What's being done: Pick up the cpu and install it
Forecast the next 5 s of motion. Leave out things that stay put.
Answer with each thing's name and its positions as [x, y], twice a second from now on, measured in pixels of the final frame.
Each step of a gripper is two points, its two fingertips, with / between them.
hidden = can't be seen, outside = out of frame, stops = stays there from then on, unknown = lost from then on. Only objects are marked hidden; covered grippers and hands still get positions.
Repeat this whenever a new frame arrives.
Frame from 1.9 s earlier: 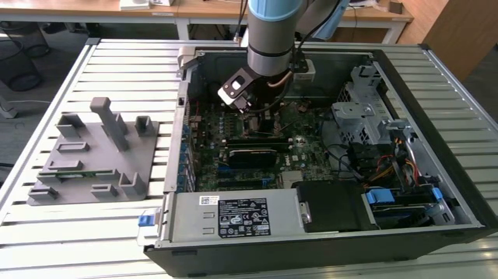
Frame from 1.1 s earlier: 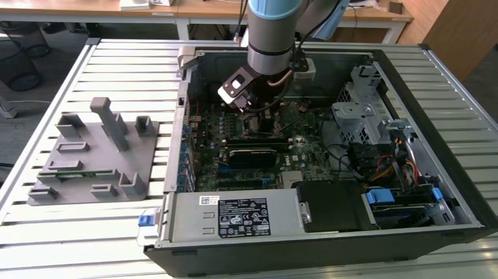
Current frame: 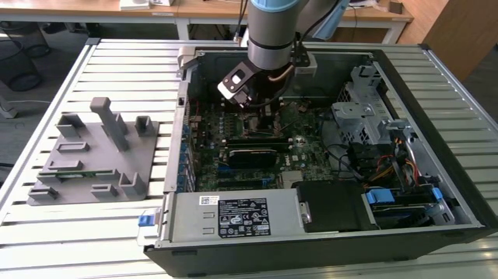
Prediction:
gripper: [262, 134]/[260, 117] [261, 130]/[260, 121] [261, 126]/[261, 124] [261, 125]/[261, 124] [261, 124]/[261, 124] [261, 123]/[261, 123] [261, 123]/[261, 122] [261, 122]/[261, 122] [261, 122]/[261, 121] stops

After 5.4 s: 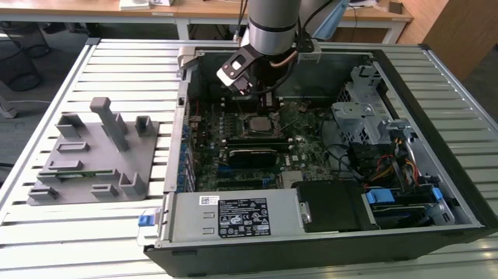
gripper: [262, 117]/[262, 117] [262, 116]/[262, 116] [262, 115]/[262, 115] [262, 113]/[262, 112] [263, 110]/[263, 110] [263, 109]/[263, 109] [265, 109]/[265, 109] [270, 110]/[270, 109] [272, 112]/[272, 111] [275, 113]/[275, 113] [281, 113]/[281, 112]

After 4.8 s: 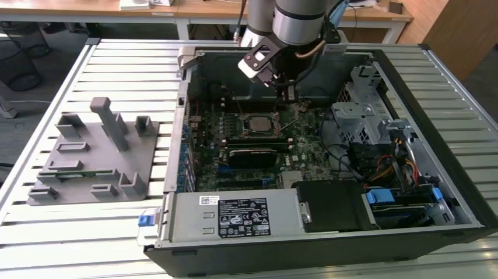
gripper: [278, 113]/[278, 113] [285, 112]/[285, 112] [290, 112]/[290, 112] [296, 112]/[296, 112] [303, 111]/[303, 111] [307, 111]/[307, 111] [309, 111]/[309, 111] [308, 114]/[308, 114] [307, 116]/[307, 116] [304, 117]/[304, 116] [302, 116]/[302, 116]

